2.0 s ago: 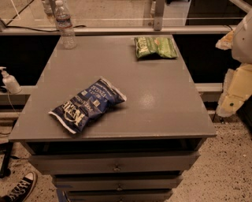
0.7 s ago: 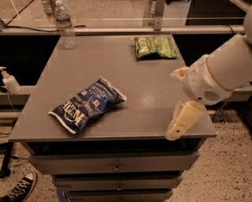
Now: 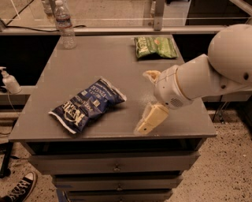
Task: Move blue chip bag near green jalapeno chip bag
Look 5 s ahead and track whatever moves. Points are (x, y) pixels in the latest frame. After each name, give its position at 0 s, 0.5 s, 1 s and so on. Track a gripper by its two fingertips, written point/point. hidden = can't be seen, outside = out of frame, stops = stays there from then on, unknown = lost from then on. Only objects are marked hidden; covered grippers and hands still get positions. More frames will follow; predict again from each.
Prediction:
blue chip bag: (88, 105) (88, 105) (88, 105) (88, 105) (88, 105) (92, 106) (108, 103) (128, 96) (134, 90) (145, 81) (161, 71)
robot gripper: (137, 132)/(144, 74) (132, 130)/(141, 73) (117, 129)/(131, 73) (105, 126)/(119, 78) (102, 120)/(114, 87) (118, 103)/(121, 93) (133, 95)/(135, 89) (153, 89)/(155, 82) (158, 82)/(160, 75) (168, 73)/(170, 66) (182, 63)/(184, 56)

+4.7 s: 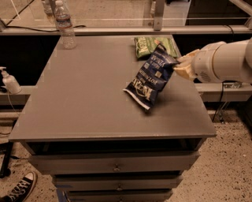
blue chip bag: (152, 77) (166, 68) (174, 63) (179, 61) (185, 58) (178, 57) (174, 57) (172, 57) (169, 58) (166, 59) (165, 59)
robot gripper: (174, 68)/(176, 61) (187, 60)/(189, 54) (195, 57)/(197, 51) (200, 56)/(202, 51) (206, 56)/(208, 51) (198, 56)/(201, 52) (194, 57)/(196, 52) (191, 57)/(194, 52) (185, 63)/(198, 48) (182, 66)/(209, 39) (181, 68)/(213, 36)

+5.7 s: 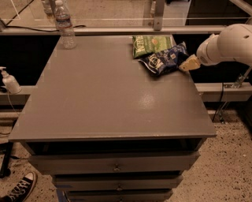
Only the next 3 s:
blue chip bag: (165, 60) (165, 60) (165, 60) (166, 59) (171, 59) stops
robot gripper: (180, 68)/(212, 36) (179, 68)/(212, 36) (179, 68)/(213, 36) (182, 65)/(216, 35) (193, 57)/(224, 28) (207, 54)/(240, 22) (228, 52)/(250, 18)

